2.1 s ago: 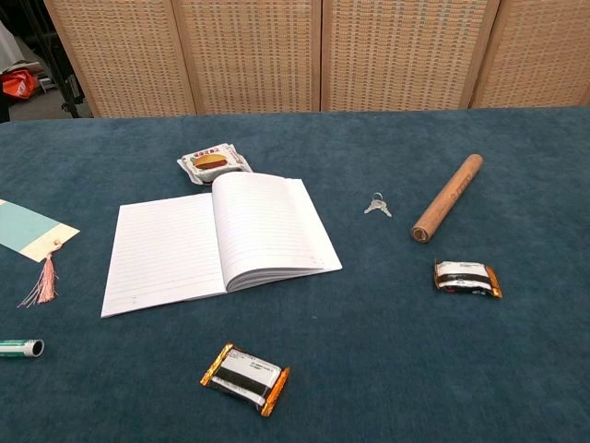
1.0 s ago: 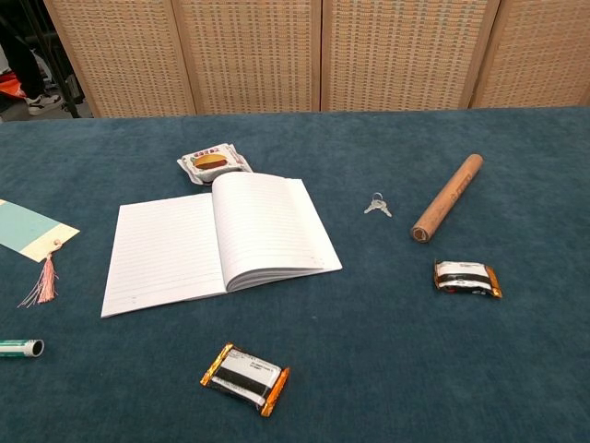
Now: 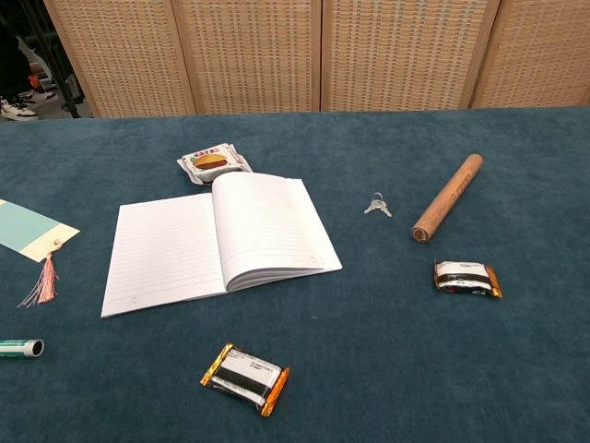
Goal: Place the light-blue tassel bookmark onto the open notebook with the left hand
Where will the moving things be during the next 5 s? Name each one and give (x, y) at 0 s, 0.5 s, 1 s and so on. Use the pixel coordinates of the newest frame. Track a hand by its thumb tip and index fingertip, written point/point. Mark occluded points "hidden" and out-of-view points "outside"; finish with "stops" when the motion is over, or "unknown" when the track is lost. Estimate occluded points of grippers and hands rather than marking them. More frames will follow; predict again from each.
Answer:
light-blue tassel bookmark: (17, 228) (17, 228) (17, 228) (17, 228) (17, 228) (17, 228) (17, 228) (17, 228) (17, 228) (22, 217) (30, 191)
left robot hand: outside outside (0, 208)/(16, 178) (0, 225)/(27, 197) (0, 234)/(35, 208) (0, 235)/(40, 210) (0, 237)/(41, 213) (0, 238)/(42, 214) (0, 238)/(41, 214) (2, 229)/(43, 205) (8, 203)/(53, 180)

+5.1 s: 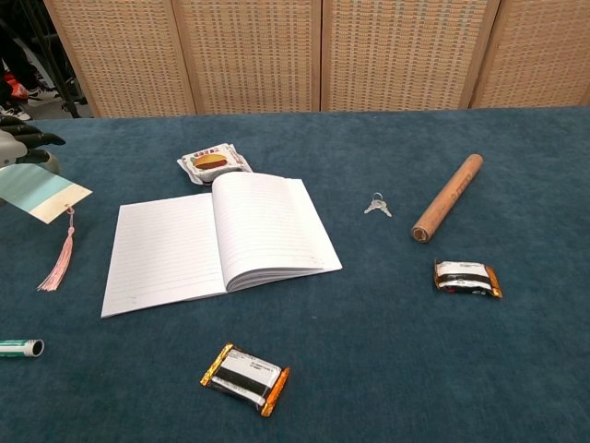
light-blue tassel bookmark: (31, 186) (94, 176) (165, 173) (176, 212) (169, 232) (177, 245) (180, 245) (178, 242) (177, 238) (175, 240) (173, 247)
left robot hand: (9, 198)/(54, 175) (67, 187)/(118, 163) (136, 184)/(192, 162) (143, 217)/(204, 197) (138, 236)/(198, 218) (146, 245)/(205, 230) (150, 244)/(208, 230) (148, 239)/(206, 227) (147, 236)/(205, 223) (146, 235)/(204, 220) (147, 232)/(205, 214)

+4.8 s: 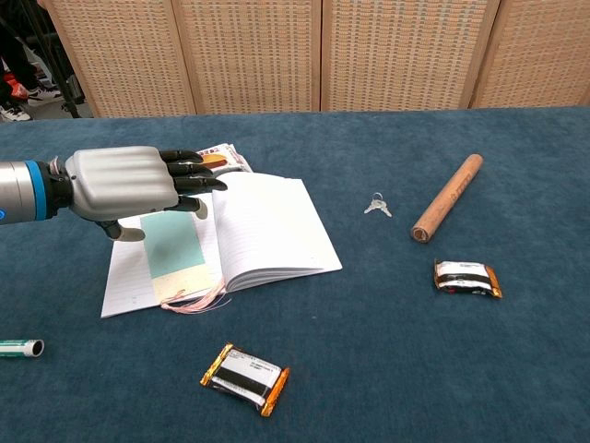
light-blue tassel bookmark: (173, 247) (173, 247) (173, 247) (173, 247) (173, 247) (173, 247) (176, 248) (183, 247) (189, 245) (197, 246) (197, 246)
left robot hand: (145, 235)/(204, 219) (142, 232)/(203, 209) (91, 263)/(167, 208) (63, 273)/(137, 219) (83, 278)/(151, 225) (88, 283)/(154, 234) (97, 285)/(162, 237) (106, 284)/(170, 236) (114, 283)/(178, 234) (124, 285)/(186, 235) (119, 259)/(184, 207)

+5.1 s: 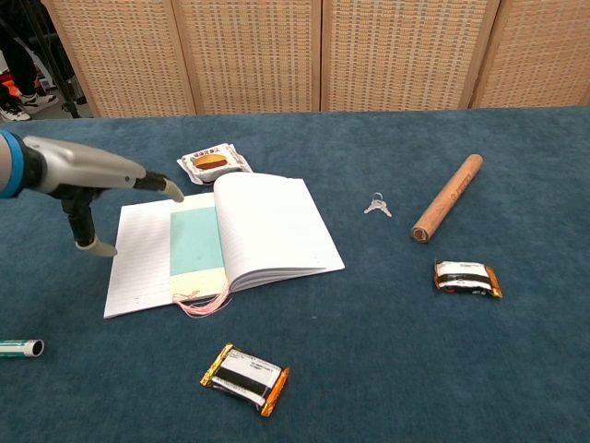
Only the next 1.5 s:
left robot hand: (117, 252)/(183, 200) (77, 192)/(131, 116) outside outside

